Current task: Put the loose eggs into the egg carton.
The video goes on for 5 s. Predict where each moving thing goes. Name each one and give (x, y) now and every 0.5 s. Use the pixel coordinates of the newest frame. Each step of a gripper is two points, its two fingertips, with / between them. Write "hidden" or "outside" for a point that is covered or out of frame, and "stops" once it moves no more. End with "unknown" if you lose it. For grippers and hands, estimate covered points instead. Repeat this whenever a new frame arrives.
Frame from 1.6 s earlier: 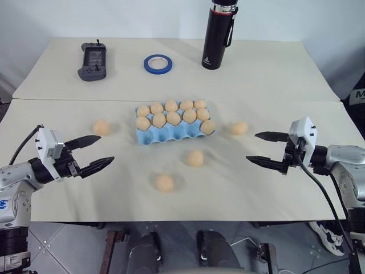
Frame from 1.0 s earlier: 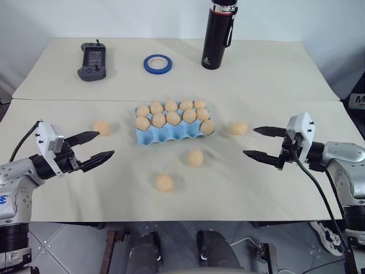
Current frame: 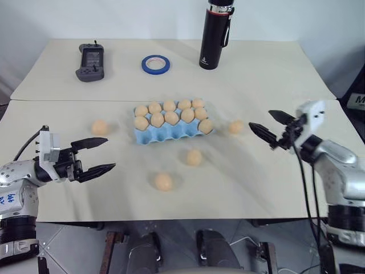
brown egg: (236, 127) (232, 127) (228, 122) (216, 105) (188, 115) (187, 120) (186, 125) (185, 129) (184, 129) (184, 129) hidden
brown egg: (194, 157) (192, 157) (190, 158) (190, 158) (190, 158) (190, 157) (190, 157) (189, 157) (189, 157) (186, 149) (176, 131)
brown egg: (100, 127) (97, 129) (95, 130) (94, 130) (93, 130) (93, 130) (93, 130) (92, 130) stops
left gripper: (108, 139)/(116, 164) (101, 140)/(112, 165) (96, 141)/(108, 166) (95, 142)/(109, 165) (95, 141)/(109, 164) (93, 145)/(106, 170) (91, 149)/(102, 175) (93, 154)/(102, 182) (94, 156)/(103, 184) (94, 156)/(104, 183) (94, 154)/(105, 181)
right gripper: (268, 111)/(249, 123) (248, 117)/(231, 127) (231, 117)/(215, 125) (220, 101)/(202, 110) (196, 111)/(180, 122) (210, 125)/(197, 141) (224, 139)/(214, 159) (217, 143)/(208, 166) (193, 147)/(184, 169) (184, 141)/(177, 156) (176, 118)/(165, 136)

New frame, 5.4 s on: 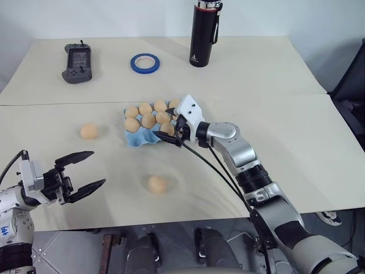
brown egg: (157, 184) (159, 185) (157, 184) (158, 184) (158, 184) (156, 178) (152, 157) (147, 135) (148, 135) (148, 135) (154, 133)
left gripper: (94, 152)/(106, 179) (92, 148)/(104, 175) (85, 148)/(97, 174) (85, 149)/(97, 176) (84, 153)/(98, 180) (84, 152)/(99, 178) (81, 149)/(98, 174) (79, 146)/(97, 170) (61, 140)/(87, 159) (23, 152)/(60, 160) (50, 122)/(79, 128)
right gripper: (165, 111)/(152, 132) (194, 138)/(189, 164) (220, 153)/(217, 180) (178, 154)/(173, 181) (155, 169)/(153, 194) (153, 168)/(149, 188) (148, 138)/(140, 160) (142, 109)/(131, 131) (177, 116)/(171, 142) (222, 129)/(217, 153) (216, 128)/(210, 152)

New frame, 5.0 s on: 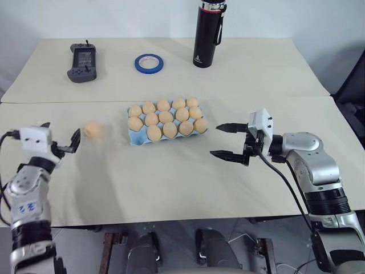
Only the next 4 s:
brown egg: (93, 130) (120, 121) (120, 126) (113, 130) (107, 134) (102, 129) (132, 124) (144, 135) (143, 136)
left gripper: (50, 122)/(79, 128) (82, 112)/(106, 120) (88, 112)/(110, 122) (99, 116)/(119, 125) (110, 120)/(127, 128) (111, 117)/(123, 124) (147, 114)/(155, 124) (148, 107)/(162, 125) (125, 118)/(139, 136)
right gripper: (216, 128)/(210, 152) (215, 126)/(208, 151) (215, 127)/(208, 151) (216, 126)/(208, 150) (217, 124)/(208, 148) (218, 123)/(209, 147) (219, 122)/(209, 146) (223, 124)/(212, 147) (224, 124)/(214, 148)

